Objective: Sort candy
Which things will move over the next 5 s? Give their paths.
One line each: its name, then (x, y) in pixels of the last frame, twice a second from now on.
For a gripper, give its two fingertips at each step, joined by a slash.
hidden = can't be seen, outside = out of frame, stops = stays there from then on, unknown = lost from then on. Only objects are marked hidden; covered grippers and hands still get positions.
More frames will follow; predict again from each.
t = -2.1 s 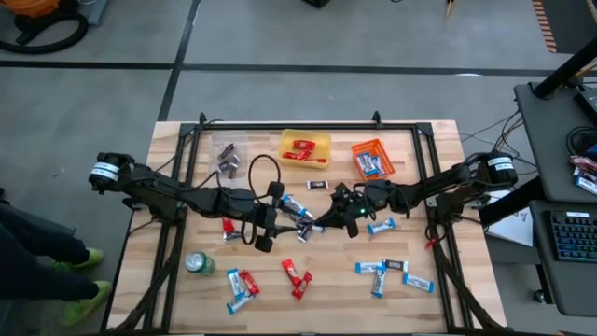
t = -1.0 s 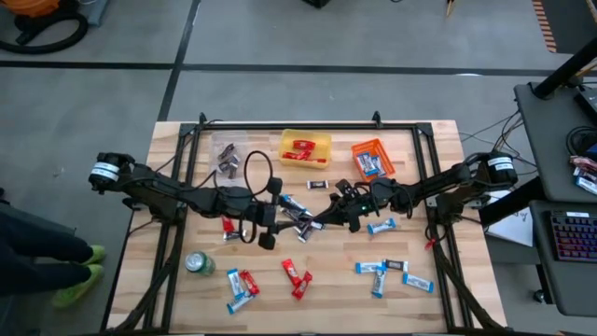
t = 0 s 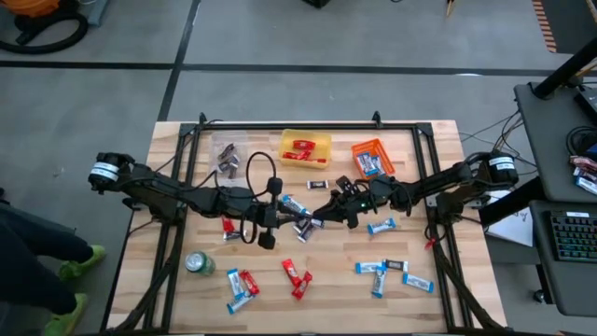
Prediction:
dark brown candy bar: (312, 220) hidden hidden hidden hidden hidden hidden hidden (229, 161) stops
blue and white candy bar: (382, 226) (382, 226) (382, 226) (382, 226) (382, 226) (382, 226) hidden hidden hidden (356, 169) hidden
robot's left gripper: (302, 217)/(302, 217) (266, 175)/(266, 175) (232, 154)/(232, 154) (229, 155)/(235, 159) (258, 170)/(263, 175) (272, 179)/(276, 187) (274, 182)/(277, 189) stops
robot's right gripper: (314, 215)/(313, 213) (319, 204)/(318, 201) (319, 203)/(320, 199) (320, 205)/(320, 201) (338, 214)/(342, 210) (379, 224)/(379, 216) (382, 229)/(382, 221) (384, 231)/(383, 223) (376, 226)/(376, 225) (353, 179)/(354, 178) (376, 152)/(377, 151)

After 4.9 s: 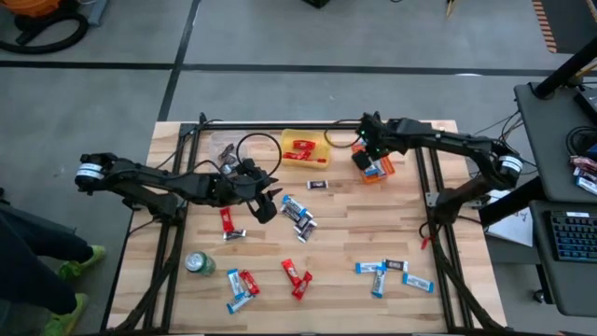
dark brown candy bar: (317, 185) (317, 185) (317, 185) (317, 185) (317, 185) (317, 185) (317, 185) (317, 186) (314, 193) (308, 211) (305, 220)
robot's left gripper: (278, 182)/(282, 189) (279, 181)/(282, 189) (279, 181)/(282, 189) (279, 181)/(282, 188) (279, 181)/(283, 188) (279, 181)/(283, 188) (279, 181)/(283, 188) (279, 181)/(283, 188) (281, 185)/(284, 193) (300, 215)/(299, 224) (304, 217)/(303, 225)
robot's right gripper: (371, 152)/(372, 151) (374, 154)/(379, 151) (363, 160)/(367, 156) (337, 183)/(338, 178) (325, 192)/(326, 186) (323, 190)/(324, 187) (320, 191)/(321, 184) (320, 190)/(321, 181) (319, 192)/(319, 192) (310, 213)/(310, 213) (312, 224)/(312, 224)

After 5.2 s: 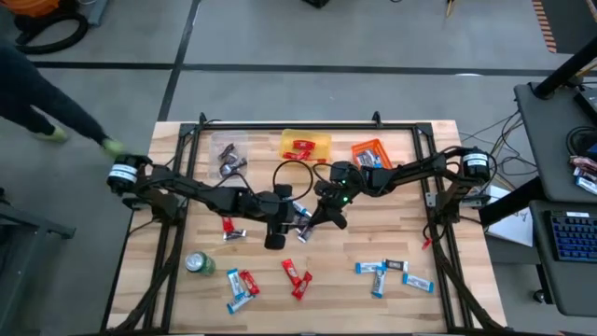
dark brown candy bar: (304, 221) (298, 215) (294, 211) hidden hidden hidden hidden (231, 155) stops
robot's left gripper: (304, 217)/(302, 226) (303, 221)/(303, 222) (276, 198)/(276, 199) (230, 154)/(231, 155) (230, 149)/(233, 153) (238, 156)/(243, 162) (272, 181)/(275, 189) (279, 195)/(281, 204) stops
robot's right gripper: (309, 223)/(309, 223) (309, 223)/(308, 222) (306, 209)/(306, 203) (305, 204)/(305, 198) (309, 207)/(309, 202) (320, 223)/(321, 217) (340, 248)/(340, 240) (366, 262)/(365, 253) (368, 270)/(367, 261) (368, 270)/(368, 261) (365, 265)/(365, 256)

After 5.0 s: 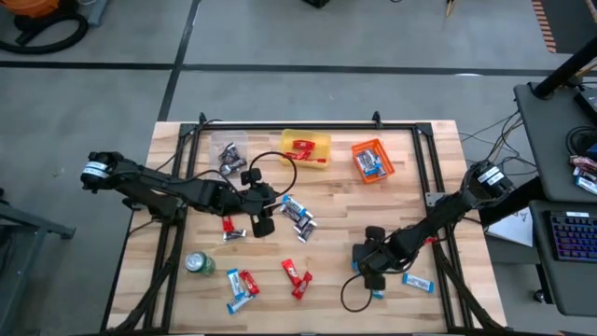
blue and white candy bar: (367, 266) (363, 255) (362, 250) (363, 247) (362, 242) (362, 198) (368, 161) (368, 161) hidden hidden hidden
robot's left gripper: (279, 195)/(281, 204) (279, 195)/(281, 204) (280, 195)/(282, 204) (281, 195)/(283, 203) (281, 195)/(284, 203) (284, 194)/(286, 203) (284, 194)/(286, 202) (284, 194)/(286, 202) (283, 197)/(285, 206) (263, 212)/(265, 220) (242, 222)/(246, 230)
robot's right gripper: (365, 265)/(365, 256) (358, 253)/(358, 244) (357, 257)/(356, 245) (360, 253)/(360, 241) (359, 249)/(359, 245) (347, 223)/(349, 218) (366, 163)/(370, 160) (362, 161)/(370, 156) (355, 165)/(363, 159) (349, 176)/(356, 169) (347, 175)/(354, 168)

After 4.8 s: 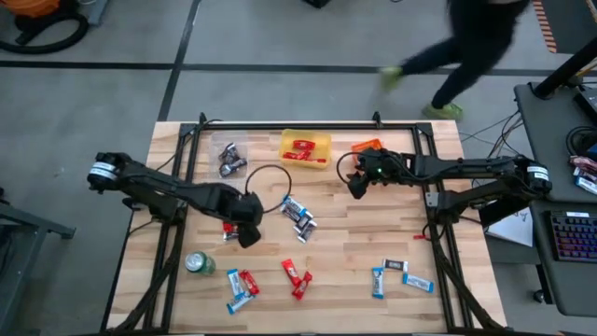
dark brown candy bar: (234, 234) (234, 234) (234, 234) (235, 235) (235, 235) hidden hidden hidden hidden (232, 153) (232, 153)
robot's left gripper: (247, 218)/(251, 225) (239, 224)/(243, 234) (237, 228)/(240, 239) (239, 231)/(240, 238) (245, 232)/(245, 232) (246, 177)/(246, 177) (229, 151)/(230, 152) (225, 151)/(230, 155) (239, 158)/(244, 163) (281, 202)/(280, 210) (291, 212)/(290, 219)
robot's right gripper: (348, 175)/(354, 168) (347, 175)/(354, 168) (347, 175)/(354, 168) (346, 177)/(353, 170) (346, 178)/(353, 170) (346, 178)/(353, 170) (346, 178)/(353, 170) (346, 178)/(353, 171) (343, 195)/(348, 187) (345, 218)/(348, 208) (347, 225)/(348, 214)

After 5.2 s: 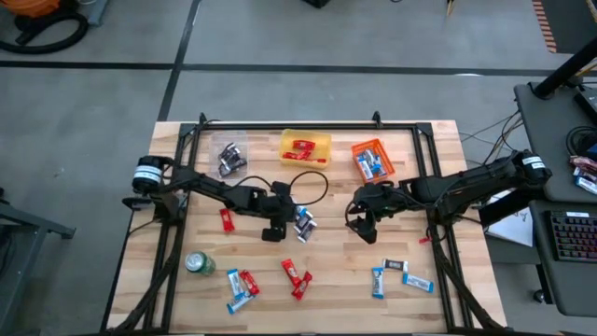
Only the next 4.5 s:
dark brown candy bar: hidden hidden (293, 217) (291, 216) (268, 206) (255, 200) hidden hidden hidden hidden
robot's left gripper: (291, 211)/(290, 218) (291, 210)/(290, 216) (291, 221)/(290, 225) (292, 222)/(292, 222) (268, 192)/(268, 192) (251, 180)/(251, 180) (255, 201)/(254, 206) (253, 197)/(252, 207) (255, 201)/(255, 204) (255, 184)/(255, 185)

